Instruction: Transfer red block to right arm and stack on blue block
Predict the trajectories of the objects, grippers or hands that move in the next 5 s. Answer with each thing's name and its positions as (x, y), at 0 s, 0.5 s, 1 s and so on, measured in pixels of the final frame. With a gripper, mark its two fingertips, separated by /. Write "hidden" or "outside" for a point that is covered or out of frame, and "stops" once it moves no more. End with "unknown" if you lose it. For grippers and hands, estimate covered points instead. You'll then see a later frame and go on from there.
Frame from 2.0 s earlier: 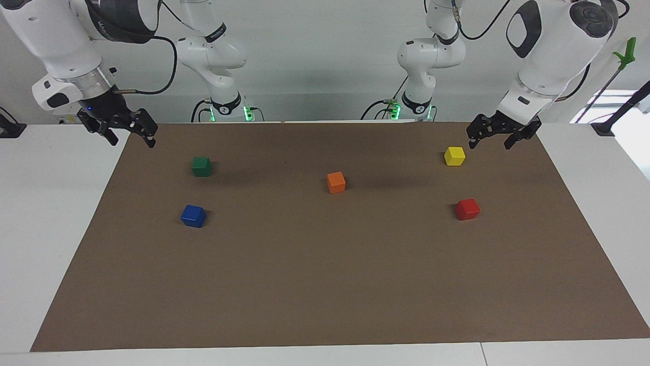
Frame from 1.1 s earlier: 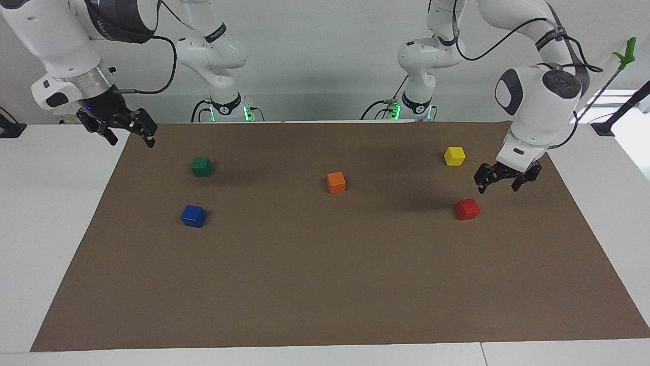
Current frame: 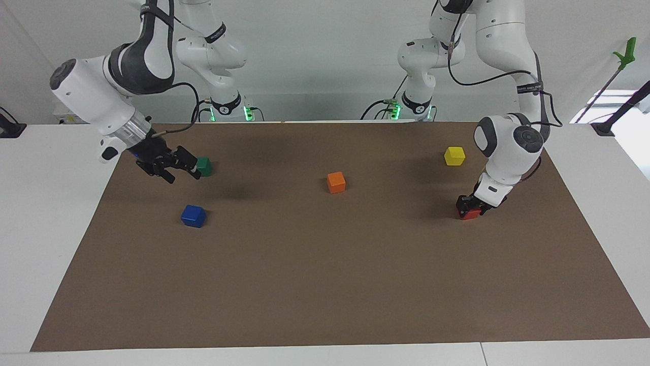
red block: (468, 209) (462, 200) (419, 169) (362, 134) (327, 121) (317, 118) (316, 118) (317, 119) (316, 121) (310, 126) (275, 135)
left gripper: (172, 182)/(198, 177) (212, 195)/(231, 186) (258, 174)/(266, 151) (308, 152)/(306, 122) (328, 139)/(320, 107) (322, 134)/(316, 99) (322, 132)/(318, 101) (321, 129)/(319, 106) (320, 130)/(319, 108) (314, 136)/(314, 113) (278, 145)/(284, 122)
right gripper: (461, 215)/(480, 213) (456, 208)/(470, 203) (416, 180)/(422, 168) (361, 146)/(362, 127) (330, 133)/(328, 112) (320, 129)/(318, 109) (319, 129)/(317, 109) (321, 130)/(318, 110) (327, 132)/(321, 108) (337, 132)/(337, 107) (386, 142)/(388, 120)

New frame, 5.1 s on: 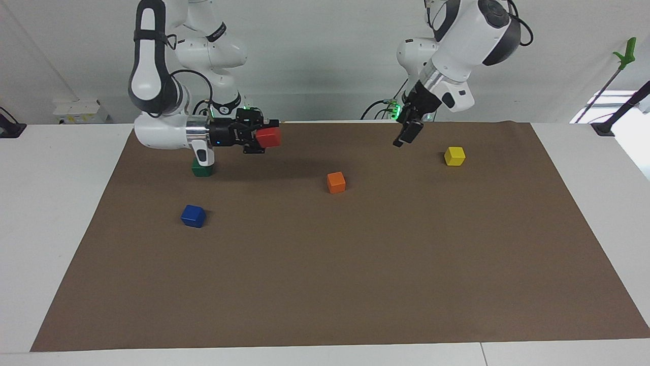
red block: (267, 136) (217, 152) (192, 177) (184, 196) (180, 213) (183, 218) (184, 218) (184, 216) (185, 215) (188, 213) (190, 212)
left gripper: (270, 146)/(277, 124) (216, 158)/(232, 145) (184, 180)/(207, 175) (172, 195)/(199, 196) (169, 211)/(195, 212) (171, 216)/(197, 217) (172, 215)/(199, 216) (172, 214)/(198, 215) (173, 213)/(199, 214) (176, 211)/(202, 212) (176, 209)/(206, 212)
right gripper: (396, 144)/(399, 123) (454, 147)/(460, 131) (481, 149)/(497, 139) (488, 151)/(522, 145) (485, 145)/(521, 143) (483, 146)/(519, 145) (484, 149)/(520, 148) stops

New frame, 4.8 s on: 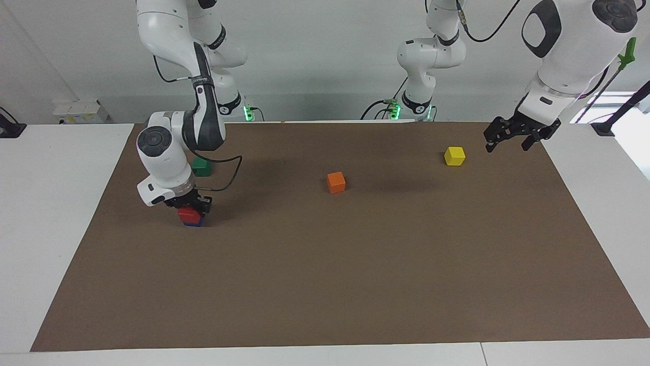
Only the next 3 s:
left gripper: (178, 209)/(204, 211) (174, 208)/(208, 212) (170, 202)/(203, 206) (150, 175)/(186, 177) (131, 143)/(170, 143) (120, 128)/(160, 128) (114, 129)/(154, 129)

